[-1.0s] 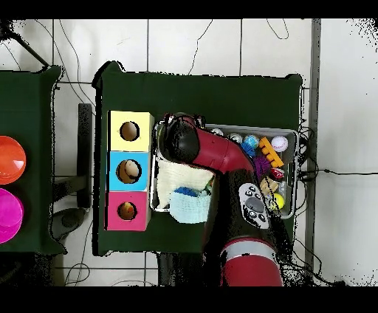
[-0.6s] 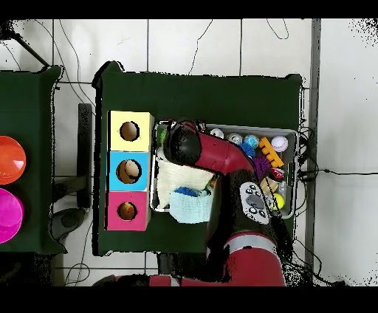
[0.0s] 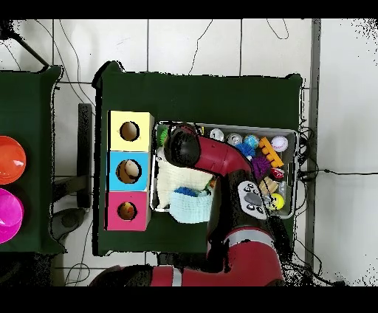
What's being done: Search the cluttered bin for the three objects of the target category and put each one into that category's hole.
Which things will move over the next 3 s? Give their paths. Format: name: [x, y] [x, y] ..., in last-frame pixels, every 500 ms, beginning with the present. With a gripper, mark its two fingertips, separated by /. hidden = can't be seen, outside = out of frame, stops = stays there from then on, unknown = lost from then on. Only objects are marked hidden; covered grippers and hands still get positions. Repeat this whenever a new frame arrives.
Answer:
gripper: [183, 126]/[194, 126] [182, 127]/[193, 127] [182, 128]/[193, 128] [181, 128]/[193, 128] [187, 128]/[187, 128] [192, 131]/[192, 131] [197, 138]/[197, 138]

